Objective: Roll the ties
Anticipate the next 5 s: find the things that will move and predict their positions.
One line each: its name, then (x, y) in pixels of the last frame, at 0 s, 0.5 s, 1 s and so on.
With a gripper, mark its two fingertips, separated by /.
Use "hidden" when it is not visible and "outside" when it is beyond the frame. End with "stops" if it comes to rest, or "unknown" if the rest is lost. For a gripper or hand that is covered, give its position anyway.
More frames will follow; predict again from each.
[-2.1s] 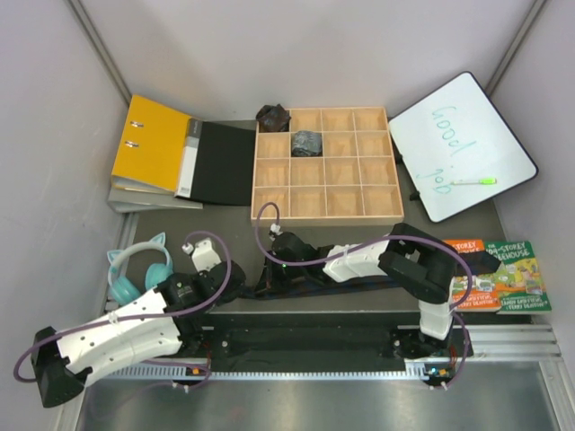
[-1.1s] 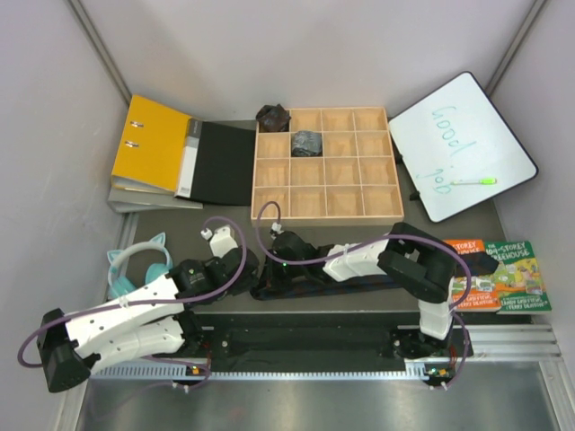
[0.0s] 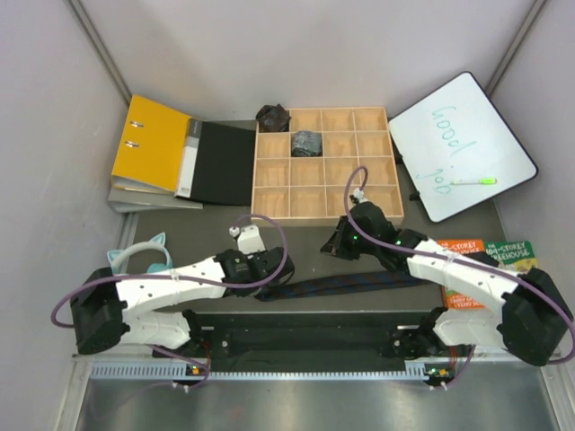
robot's left gripper: (267, 279)/(268, 279) (291, 282)/(291, 282) (289, 283)/(307, 280) (269, 260)/(291, 256) (274, 265)/(276, 265) (274, 271)/(274, 271) (273, 280)/(273, 280) (273, 280)/(273, 280) (266, 278)/(271, 278) (257, 260)/(267, 260) (250, 278)/(261, 276)
robot's right gripper: (322, 249)/(322, 249) (334, 254)/(334, 254) (338, 258)/(338, 258) (323, 276)/(323, 276) (299, 305)/(299, 305) (278, 302)/(278, 302) (273, 303)/(273, 303) (272, 300)/(272, 300) (268, 299)/(268, 299) (278, 286)/(280, 286) (292, 269)/(293, 269)

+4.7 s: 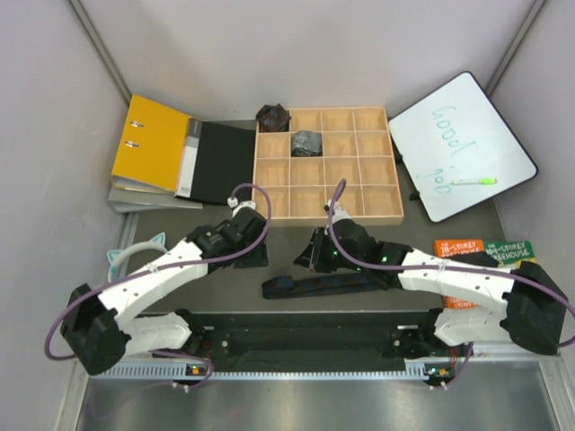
dark blue patterned tie: (381, 280) (379, 282) (378, 282) (378, 282) (378, 282) (378, 282) (378, 282) (377, 282) (375, 283) (373, 283) (369, 285)
robot's left gripper: (253, 262)/(266, 261) (250, 285)/(259, 283) (251, 290)/(260, 289) (250, 289)/(261, 287) (257, 293)/(271, 289) (259, 292)/(273, 287) (261, 292)/(272, 287) (265, 290)/(273, 286) (269, 288)/(269, 288) (258, 279)/(258, 279) (256, 279)/(256, 279)
robot's right gripper: (295, 263)/(296, 263) (287, 275)/(288, 275) (281, 276)/(281, 276) (288, 284)/(288, 284) (289, 285)/(289, 285) (289, 285)/(289, 285) (289, 286)/(289, 286) (289, 286)/(289, 286) (288, 286)/(288, 286) (286, 284)/(286, 284) (278, 284)/(278, 284)

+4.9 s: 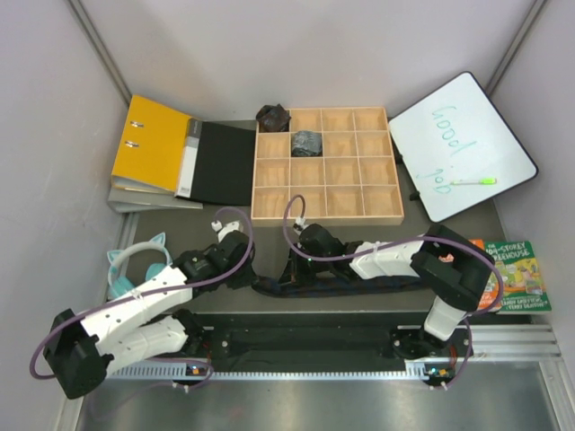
robot's left gripper: (255, 279)/(255, 279) (258, 276)/(258, 276) (273, 278)/(273, 278) (282, 281)/(282, 281) (290, 280)/(290, 280) (291, 277)/(292, 277) (283, 281)/(285, 281) (274, 282)/(291, 286) (270, 276)/(301, 281) (259, 266)/(292, 267) (235, 283)/(265, 278)
robot's right gripper: (278, 283)/(278, 283) (271, 286)/(271, 286) (271, 286)/(271, 286) (281, 290)/(281, 290) (298, 285)/(298, 285) (320, 285)/(321, 285) (326, 285)/(327, 285) (325, 283)/(327, 284) (312, 268)/(316, 268) (296, 256)/(301, 256) (281, 274)/(282, 274)

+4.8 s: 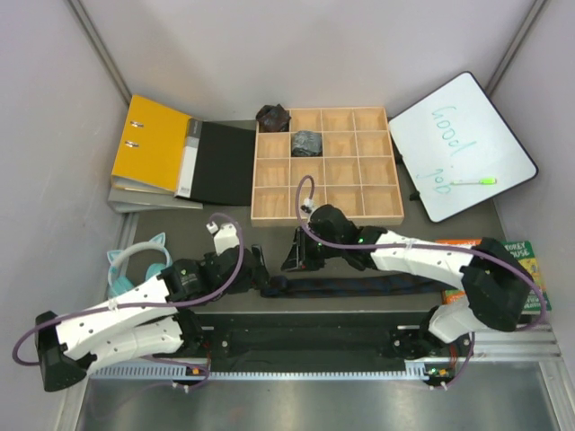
robot's left gripper: (237, 280)/(267, 275) (237, 286)/(265, 279) (240, 287)/(268, 280) (248, 287)/(272, 280) (257, 286)/(274, 281) (263, 288)/(274, 285) (270, 285)/(271, 284) (261, 272)/(262, 271) (259, 273)/(261, 273) (273, 276)/(274, 276) (281, 280)/(283, 280)
robot's right gripper: (282, 269)/(285, 269) (278, 277)/(278, 278) (279, 279)/(279, 279) (285, 284)/(285, 284) (287, 285)/(287, 285) (288, 286)/(288, 286) (286, 286)/(286, 286) (278, 279)/(278, 279) (276, 283)/(276, 283) (274, 284)/(274, 284) (284, 285)/(284, 285)

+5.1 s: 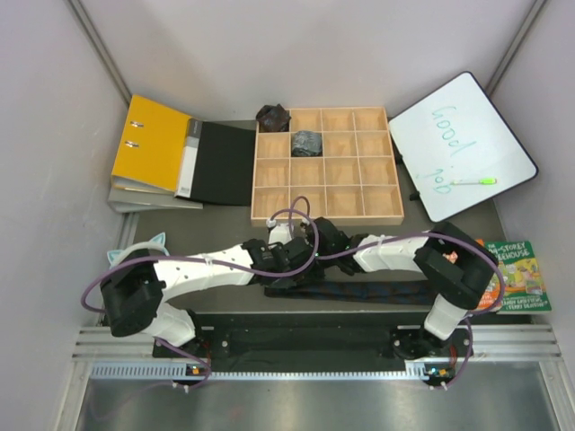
robot's left gripper: (282, 280)/(284, 281) (283, 281)/(286, 282) (279, 279)/(295, 280) (268, 267)/(293, 267) (239, 274)/(265, 270) (235, 278)/(263, 274) (240, 280)/(268, 277) (250, 287)/(274, 284) (260, 288)/(278, 286) (273, 291)/(280, 289) (272, 285)/(275, 284)
robot's right gripper: (288, 282)/(288, 282) (307, 278)/(307, 278) (315, 280)/(316, 280) (307, 280)/(308, 280) (279, 279)/(280, 280) (281, 281)/(282, 281) (287, 286)/(287, 286) (290, 289)/(291, 289) (291, 290)/(292, 290) (291, 290)/(292, 290) (287, 288)/(287, 288)

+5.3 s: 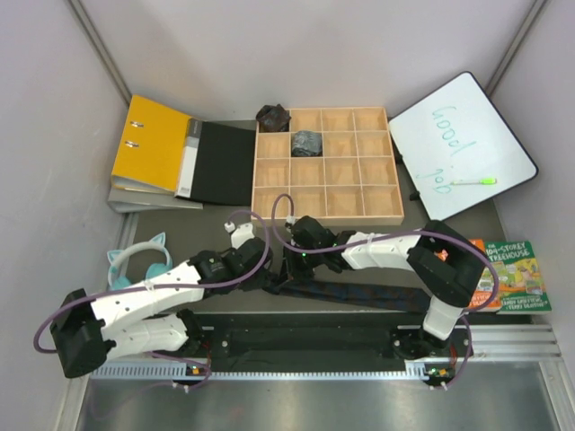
robot's left gripper: (263, 281)/(266, 280) (264, 280)/(268, 280) (272, 282)/(276, 281) (275, 281)/(278, 281) (275, 279)/(279, 279) (280, 280)/(284, 280) (287, 286)/(291, 286) (287, 287)/(297, 287) (285, 284)/(308, 285) (268, 270)/(295, 268) (250, 278)/(275, 274)
robot's right gripper: (277, 285)/(278, 285) (274, 287)/(275, 287) (276, 286)/(277, 286) (278, 285)/(279, 285) (279, 283)/(279, 283) (283, 282)/(283, 282) (295, 280)/(295, 280) (311, 272)/(312, 272) (315, 272)/(315, 272) (304, 271)/(305, 271) (290, 283)/(291, 283)

